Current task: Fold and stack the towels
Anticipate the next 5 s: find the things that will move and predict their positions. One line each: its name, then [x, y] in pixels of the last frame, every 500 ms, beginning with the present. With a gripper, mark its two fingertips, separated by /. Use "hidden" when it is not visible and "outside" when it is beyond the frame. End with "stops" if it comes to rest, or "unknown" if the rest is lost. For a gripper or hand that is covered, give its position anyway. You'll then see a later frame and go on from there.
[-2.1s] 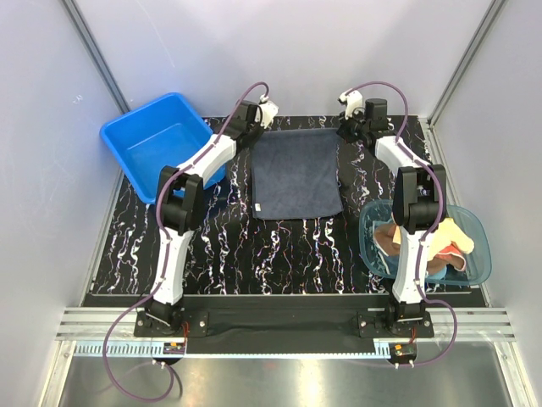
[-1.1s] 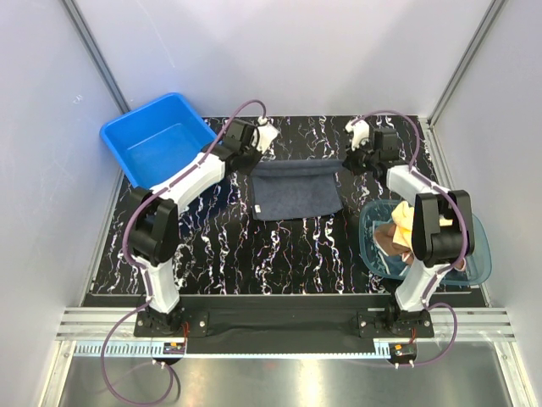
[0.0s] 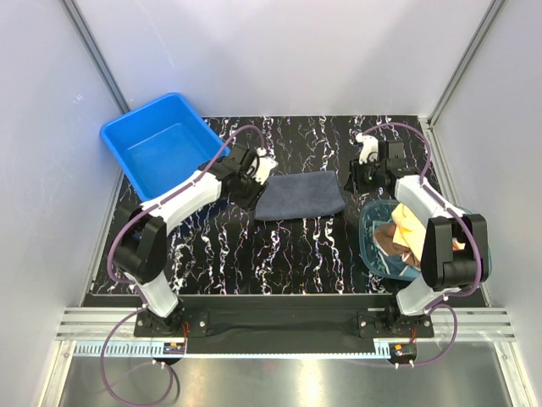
dark grey towel: [300, 196] [300, 196] [299, 196] [299, 196] [296, 198] [293, 198] [287, 196] stops
robot's left gripper: [248, 203]/[254, 208] [253, 206]/[260, 209] [237, 205]/[249, 207] [249, 211]/[260, 212] [246, 216]/[251, 217] [252, 181]/[265, 182] [241, 191]/[253, 192] [238, 197]/[253, 198] [235, 208]/[252, 207] [240, 205]/[255, 203] [250, 198]/[251, 198]
robot's right gripper: [345, 188]/[351, 187] [339, 193]/[342, 193] [341, 201]/[344, 202] [341, 203]/[344, 204] [342, 205]/[345, 206] [329, 174]/[331, 175] [326, 172]/[328, 173] [331, 198]/[333, 198] [332, 208]/[334, 208] [333, 202]/[335, 202] [332, 193]/[339, 195]

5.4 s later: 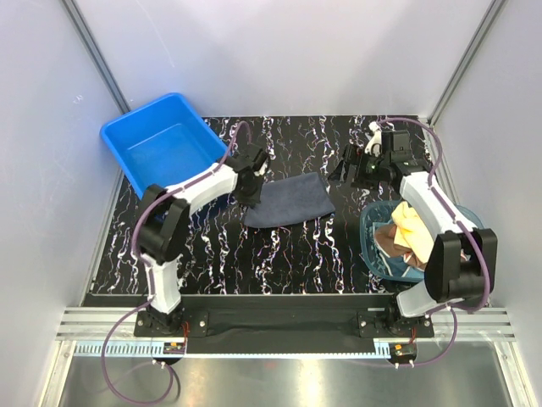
dark grey towel: [289, 201] [247, 203] [211, 187] [193, 169] [183, 159] [179, 157] [175, 156] stops
yellow chick towel: [430, 235] [430, 235] [430, 235] [430, 235] [430, 235] [430, 235] [430, 235] [430, 235] [430, 235] [430, 235] [423, 226]
robot's left gripper: [251, 206]/[251, 206] [219, 194]/[219, 195] [177, 146]/[177, 146] [162, 136]/[162, 137] [159, 136]/[159, 136] [145, 130]/[164, 139] [179, 98]/[208, 107] [224, 137]/[256, 149] [230, 173]/[258, 188] [227, 167]/[257, 181] [228, 181]/[256, 194]
robot's right gripper: [329, 179]/[350, 184] [331, 177]/[351, 182] [329, 177]/[349, 183] [329, 174]/[348, 180] [331, 167]/[351, 172] [331, 169]/[350, 173] [353, 158]/[377, 170] [410, 205]/[428, 220] [425, 215]/[425, 215] [446, 173]/[459, 184] [422, 223]/[429, 233]

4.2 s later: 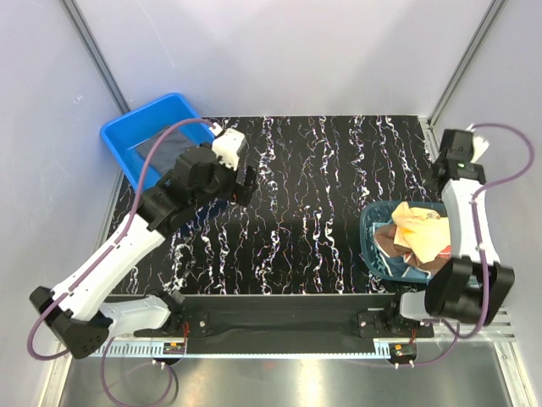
yellow chick towel: [430, 235] [429, 234] [407, 201] [371, 145] [318, 176] [292, 217] [293, 217] [294, 216] [300, 212] [302, 209] [296, 215]
robot's left gripper: [227, 170]/[256, 185] [228, 176]/[257, 189] [228, 181]/[257, 195] [226, 176]/[256, 188] [210, 176]/[241, 183] [238, 197]/[262, 202] [263, 204]/[280, 208] [273, 207]/[275, 207] [265, 199]/[265, 199] [233, 236]/[233, 236] [235, 238]/[235, 238]
robot's right gripper: [436, 184]/[436, 184] [429, 211]/[442, 226] [428, 227]/[428, 227] [414, 124]/[414, 124] [312, 223]/[320, 225] [303, 177]/[314, 177] [317, 183]/[328, 183] [312, 177]/[317, 177] [336, 178]/[336, 178] [332, 175]/[343, 178] [269, 188]/[276, 186]

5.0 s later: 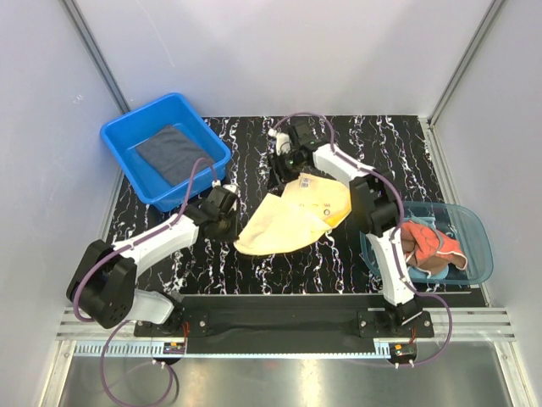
yellow chick towel: [296, 215] [296, 217] [297, 216] [293, 189] [290, 192] [290, 217] [291, 187] [291, 181] [291, 190] [291, 199] [290, 204]
robot's left gripper: [235, 238]/[235, 238] [238, 236]/[238, 236] [238, 235]/[238, 235] [238, 164]/[238, 164] [233, 164]/[233, 164] [255, 141]/[255, 141] [258, 118]/[258, 118] [257, 136]/[257, 136] [256, 154]/[256, 154] [257, 182]/[257, 182] [257, 197]/[257, 197]
robot's right gripper: [269, 188]/[276, 186] [267, 197]/[272, 195] [270, 198]/[270, 198] [297, 148]/[297, 148] [357, 158]/[357, 158] [341, 131]/[341, 131] [330, 129]/[330, 129] [327, 129]/[327, 129] [332, 152]/[332, 152] [329, 183]/[329, 183] [329, 197]/[329, 197]

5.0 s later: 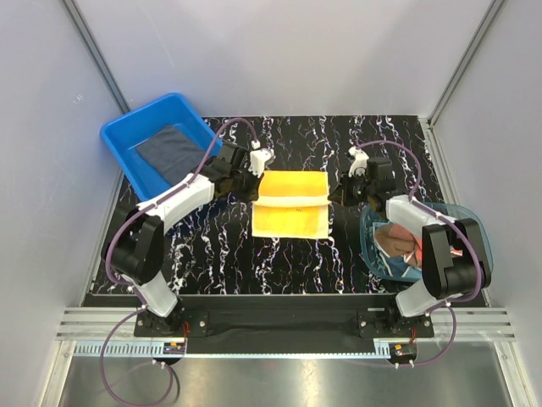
robot's left gripper: [257, 197]/[257, 197] [245, 209]/[255, 215] [244, 220]/[255, 221] [244, 224]/[254, 224] [244, 226]/[251, 226] [248, 226]/[249, 226] [250, 225]/[250, 225] [251, 223]/[251, 223] [250, 220]/[250, 220] [252, 215]/[252, 215] [252, 215]/[252, 215]
robot's right gripper: [329, 198]/[329, 198] [319, 221]/[325, 221] [327, 224]/[333, 226] [323, 221]/[328, 222] [322, 220]/[326, 222] [320, 218]/[325, 219] [320, 220]/[324, 221] [321, 219]/[321, 219] [321, 213]/[321, 213] stops

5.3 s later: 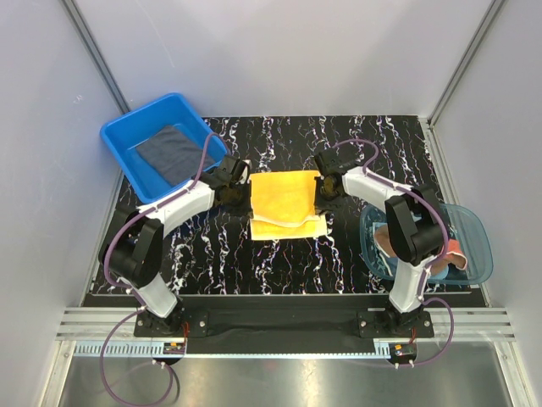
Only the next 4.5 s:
robot's left gripper: [252, 216]/[252, 216] [252, 216]/[252, 216] [255, 218]/[255, 218] [254, 238]/[254, 238] [250, 216]/[261, 217] [255, 193]/[261, 194] [253, 187]/[258, 189] [254, 188]/[260, 191] [258, 174]/[266, 180] [255, 182]/[262, 188]
robot's right gripper: [318, 213]/[319, 213] [319, 214]/[319, 214] [327, 214]/[327, 214] [326, 228]/[326, 228] [322, 223]/[328, 223] [308, 222]/[310, 222] [313, 233]/[315, 233] [313, 234]/[319, 234] [325, 181]/[335, 181] [322, 183]/[330, 183]

